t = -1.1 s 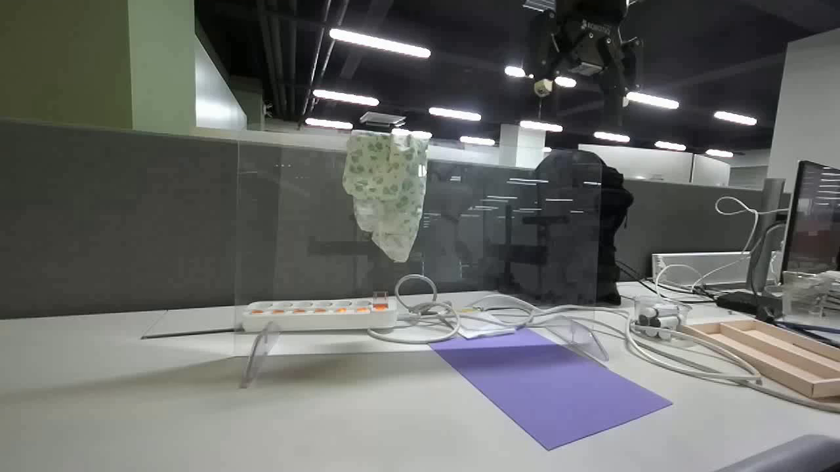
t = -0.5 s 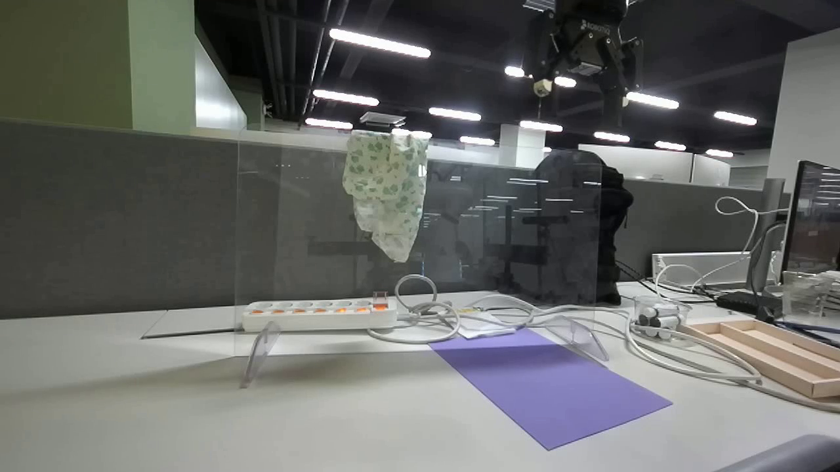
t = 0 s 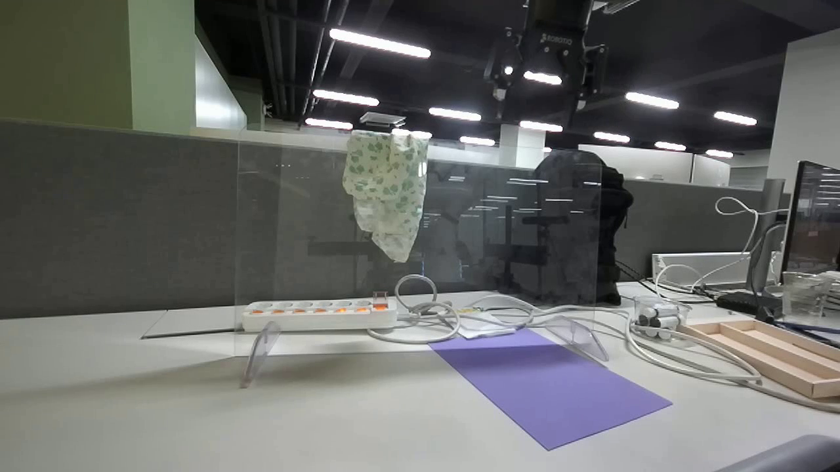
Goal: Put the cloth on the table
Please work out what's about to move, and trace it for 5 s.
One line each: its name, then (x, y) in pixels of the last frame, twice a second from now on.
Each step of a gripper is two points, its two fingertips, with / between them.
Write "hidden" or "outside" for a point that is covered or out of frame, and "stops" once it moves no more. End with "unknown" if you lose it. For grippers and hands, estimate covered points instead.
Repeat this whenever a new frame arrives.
green patterned cloth: (386, 187) (386, 187) (386, 187) (386, 187) (386, 187) (388, 187) (382, 186) (398, 223) (448, 311) (465, 372) (465, 382)
black robot gripper: (499, 118)/(572, 131) (459, 129)/(521, 139) (419, 140)/(470, 147) (396, 149)/(446, 156) (390, 159)/(424, 163) (397, 164)/(410, 164) (400, 193)/(407, 190) (426, 244)/(431, 243) (459, 263)/(464, 263) (468, 264)/(488, 264) (466, 270)/(511, 266)

